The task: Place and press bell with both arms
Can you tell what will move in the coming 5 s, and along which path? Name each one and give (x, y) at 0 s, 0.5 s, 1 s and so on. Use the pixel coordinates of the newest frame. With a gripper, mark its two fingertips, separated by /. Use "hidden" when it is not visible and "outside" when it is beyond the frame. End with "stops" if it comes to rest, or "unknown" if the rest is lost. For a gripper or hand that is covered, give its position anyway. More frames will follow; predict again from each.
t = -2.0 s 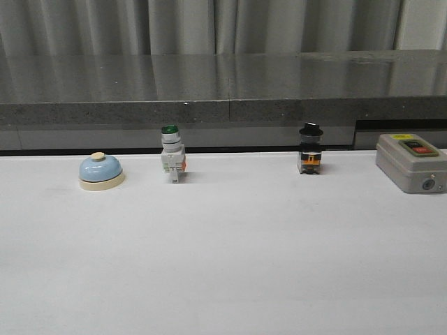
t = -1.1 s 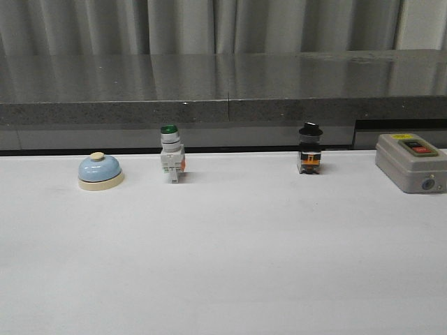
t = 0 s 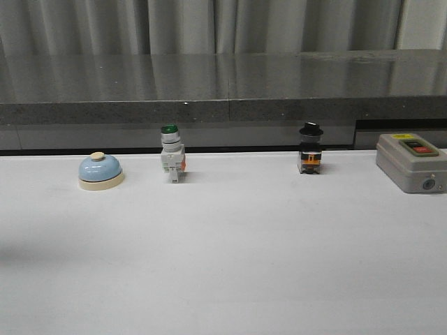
blue bell with cream base: (101, 172) (101, 172) (101, 172) (101, 172) (98, 172) (95, 150) (136, 126) (202, 193) (218, 229) (219, 233) (219, 233)
robot's left gripper: outside (31, 94)/(79, 95) (71, 147)/(113, 145) (81, 164)/(116, 168) (91, 178)/(116, 185) (89, 157)/(112, 162) (122, 120)/(148, 122) (203, 194)/(231, 207) (213, 225)/(245, 243) (208, 123)/(209, 123) (54, 36)/(54, 36)

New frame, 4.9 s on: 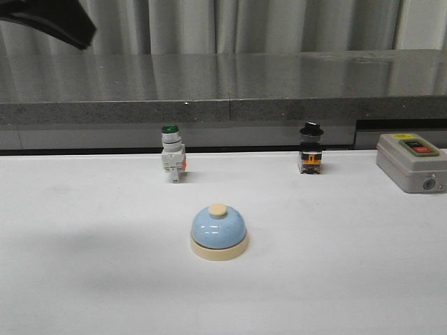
robot's left gripper: (90, 45)/(90, 45) outside outside stops
robot's right gripper: outside outside outside outside outside outside outside outside outside outside (289, 111)/(307, 108)

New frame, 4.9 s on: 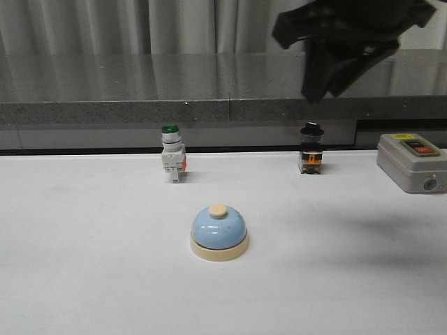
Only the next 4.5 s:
robot's right gripper: (313, 103)/(334, 99) (224, 151)/(224, 150) (217, 215)/(217, 215) (265, 122)/(265, 122) outside outside stops

